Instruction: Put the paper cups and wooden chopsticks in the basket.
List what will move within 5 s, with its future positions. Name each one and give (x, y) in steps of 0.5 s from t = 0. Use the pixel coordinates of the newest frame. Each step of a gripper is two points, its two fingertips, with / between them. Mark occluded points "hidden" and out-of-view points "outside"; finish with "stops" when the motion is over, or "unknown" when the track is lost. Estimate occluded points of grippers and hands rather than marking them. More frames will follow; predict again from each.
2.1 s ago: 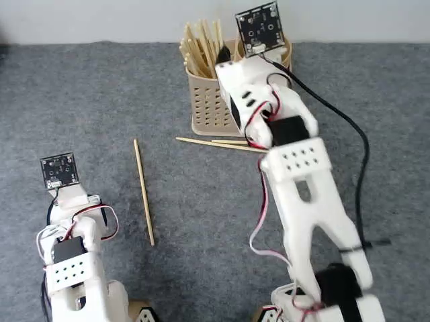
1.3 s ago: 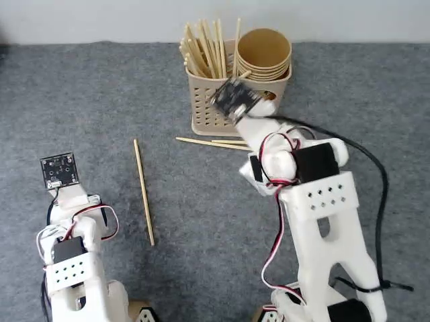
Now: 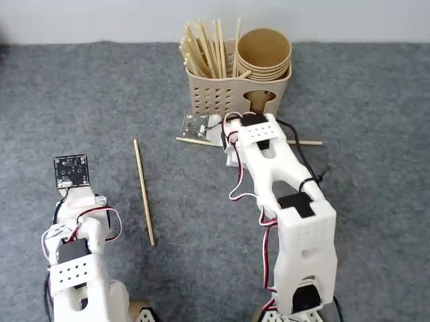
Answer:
wooden chopstick: (231, 146) (231, 145) (231, 145) (231, 149) (229, 159) (230, 163) (225, 168) (202, 152) (171, 94) hidden hidden
wooden chopstick: (267, 141) (267, 140) (267, 140) (266, 142) (263, 155) (263, 162) (261, 174) (237, 167) (193, 112) hidden hidden
right gripper: (241, 156)/(242, 138) (240, 152)/(242, 134) (240, 149)/(242, 134) (237, 153)/(239, 138) (230, 164)/(229, 150) (230, 167)/(229, 158) (224, 171)/(225, 166) (203, 157)/(206, 152) (168, 94)/(173, 90) (172, 25)/(177, 24) (190, 1)/(195, 1)

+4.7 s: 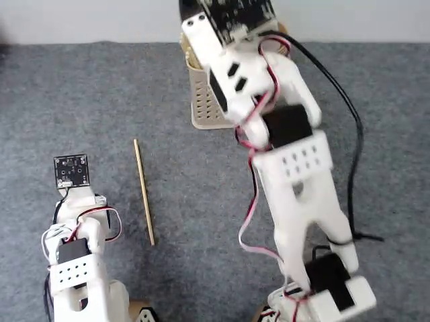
left gripper: (98, 209)/(94, 209) (98, 209)/(94, 209) (98, 209)/(94, 209) (74, 215)/(70, 216) (51, 233)/(47, 235) (48, 238)/(45, 240) (51, 237)/(48, 239) stops
right gripper: (183, 0)/(189, 0) (194, 2)/(199, 1) (199, 9)/(214, 4) (172, 113)/(188, 102) (142, 167)/(158, 158) (139, 186)/(152, 177) (139, 191)/(150, 182) (143, 192)/(146, 189) (144, 195)/(149, 191) (136, 197)/(151, 187) (135, 201)/(152, 190)

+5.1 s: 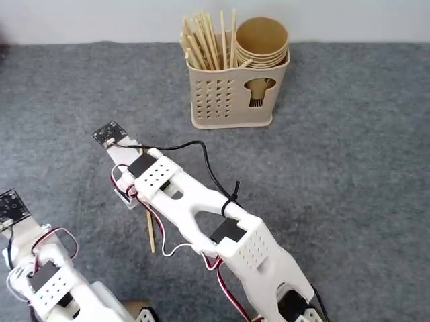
wooden chopstick: (146, 199) (153, 197) (166, 198) (185, 195) (207, 174) (226, 114) (237, 48) (225, 23) (226, 18) (227, 15) (226, 40)
left gripper: (52, 237)/(49, 240) (52, 237)/(49, 240) (56, 236)/(52, 238) (72, 226)/(68, 228) (87, 211)/(83, 212) (102, 191)/(98, 191) (113, 193)/(109, 193) (125, 194)/(121, 193) stops
right gripper: (135, 201)/(152, 191) (148, 193)/(152, 190) (158, 191)/(163, 187) (178, 189)/(183, 185) (201, 173)/(207, 169) (221, 117)/(230, 115) (235, 40)/(245, 38) (224, 9)/(232, 7) (222, 0)/(231, 0) (224, 0)/(232, 0) (223, 30)/(231, 28)

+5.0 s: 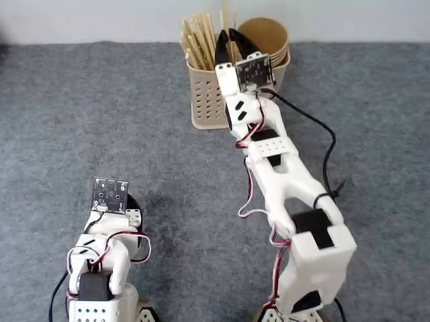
left gripper: (125, 194)/(121, 193) (126, 198)/(122, 198) (128, 205)/(124, 204) (130, 217)/(126, 217) stops
right gripper: (223, 30)/(231, 28) (225, 63)/(232, 61) (231, 102)/(236, 100) (254, 162)/(259, 161) (273, 197)/(277, 195) (268, 219)/(272, 217) (268, 233)/(272, 231) stops

